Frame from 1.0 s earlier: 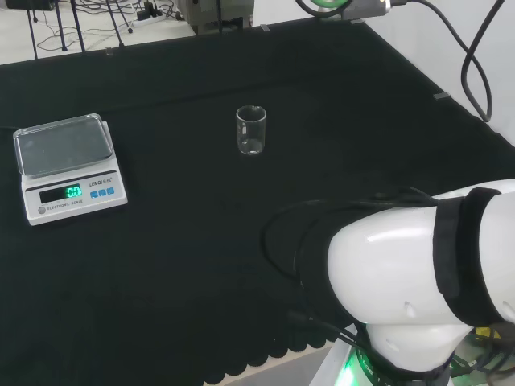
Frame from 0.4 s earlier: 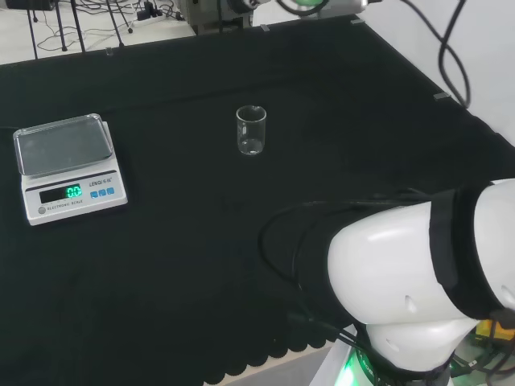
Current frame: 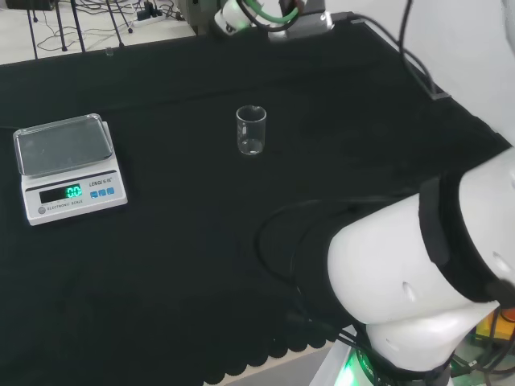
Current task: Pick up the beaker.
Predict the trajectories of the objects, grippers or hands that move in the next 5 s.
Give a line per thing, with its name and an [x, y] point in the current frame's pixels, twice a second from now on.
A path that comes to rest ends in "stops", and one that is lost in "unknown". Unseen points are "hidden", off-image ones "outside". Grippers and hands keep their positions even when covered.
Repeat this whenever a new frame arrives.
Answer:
robot's hand: outside [237, 42] [250, 50] [240, 59] [250, 86] [250, 97] [252, 106] [244, 115] [249, 121] [243, 126] [243, 122]

